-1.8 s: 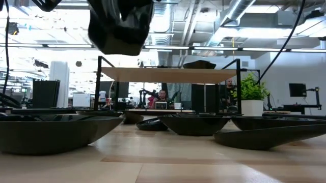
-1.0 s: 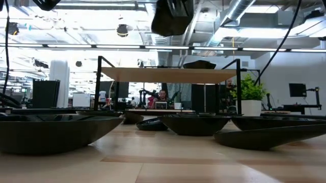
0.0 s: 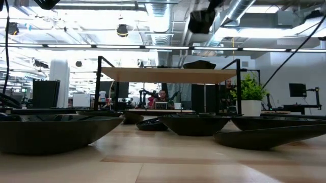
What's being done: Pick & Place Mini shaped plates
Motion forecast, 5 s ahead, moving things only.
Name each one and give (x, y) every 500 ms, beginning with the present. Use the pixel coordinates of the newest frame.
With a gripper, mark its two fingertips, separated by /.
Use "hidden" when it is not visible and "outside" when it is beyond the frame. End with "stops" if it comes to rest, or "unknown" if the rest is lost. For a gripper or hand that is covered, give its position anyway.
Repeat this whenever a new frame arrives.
small black faceted bowl: (201, 22) (205, 29) (206, 36) (199, 47) (196, 53) (200, 57) (201, 57) (200, 59) (200, 64) stops
robot's right gripper: (207, 13)/(207, 14) (209, 40)/(209, 40) (210, 23)/(210, 23) (203, 41)/(203, 41) (202, 47)/(202, 47) (208, 52)/(208, 52) (208, 52)/(208, 52) (208, 52)/(207, 52) (206, 50)/(205, 49) (203, 47)/(203, 47) (197, 31)/(197, 32)

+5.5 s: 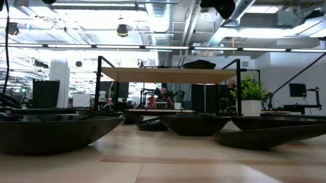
robot's right gripper: outside/(200, 3) outside outside outside outside outside outside outside (210, 12)/(209, 21) (210, 6)/(208, 17) (207, 21)/(206, 29)

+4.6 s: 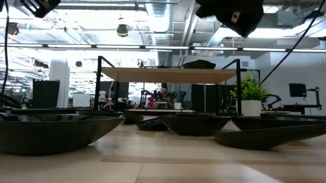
robot's right gripper: (197, 3)/(197, 13) (228, 48)/(227, 53) (284, 81)/(281, 84) (291, 88)/(289, 89) (260, 17)/(261, 20) (288, 55)/(291, 61) (299, 99)/(308, 112) (305, 102)/(314, 114) (299, 105)/(308, 114) (299, 117)/(308, 125) (300, 117)/(306, 123)

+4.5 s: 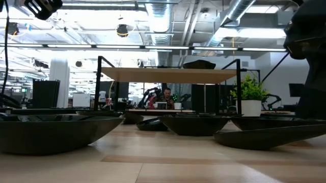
shallow black curved dish: (281, 128) (281, 128) (282, 128) (281, 125) (279, 110) (255, 73) (218, 22) (195, 11) (181, 27) (168, 41) (158, 48)
black teardrop dish: (269, 137) (269, 137) (269, 137) (265, 138) (261, 138) stops
robot's right gripper: (299, 117)/(308, 125) (300, 117)/(306, 123) (315, 124)/(318, 127) (318, 122)/(318, 122) (317, 109)/(317, 109) (271, 53)/(271, 54) outside (159, 23)/(159, 23) (173, 41)/(173, 41) (172, 45)/(172, 45) (161, 48)/(161, 48)

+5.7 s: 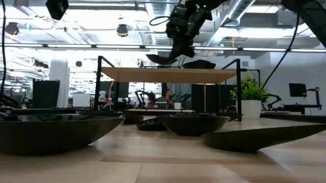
shallow black curved dish: (161, 59) (169, 65) (170, 65) (169, 65) (169, 65) (170, 66) stops
robot's left gripper: outside outside outside outside outside outside outside outside outside outside (68, 39)/(64, 31)
robot's right gripper: (170, 59)/(170, 59) (176, 62)/(176, 62) (180, 64)/(180, 64) (174, 62)/(175, 62) (176, 63)/(176, 63) (177, 63)/(177, 64) (176, 63)/(177, 64) (175, 61)/(176, 62) (174, 32)/(175, 34) outside (200, 9)/(200, 12)

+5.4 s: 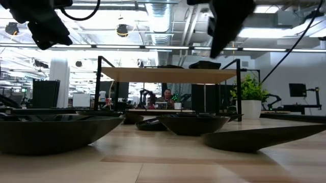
robot's left gripper: (71, 44)/(68, 36) (71, 43)/(68, 35) (72, 41)/(69, 33) (73, 39)/(70, 31) (74, 38)/(71, 30) (74, 37)/(71, 28) (74, 37)/(71, 28) (74, 37)/(72, 28) (75, 36)/(72, 27) (75, 34)/(73, 25) (76, 33)/(73, 24)
robot's right gripper: (212, 57)/(211, 59) (221, 82)/(224, 82) (210, 59)/(213, 60) (233, 63)/(233, 63) (216, 94)/(219, 97) (212, 104)/(216, 108) (214, 108)/(219, 111) (212, 107)/(220, 112) (211, 106)/(219, 112) (208, 114)/(216, 119) (202, 115)/(210, 121)

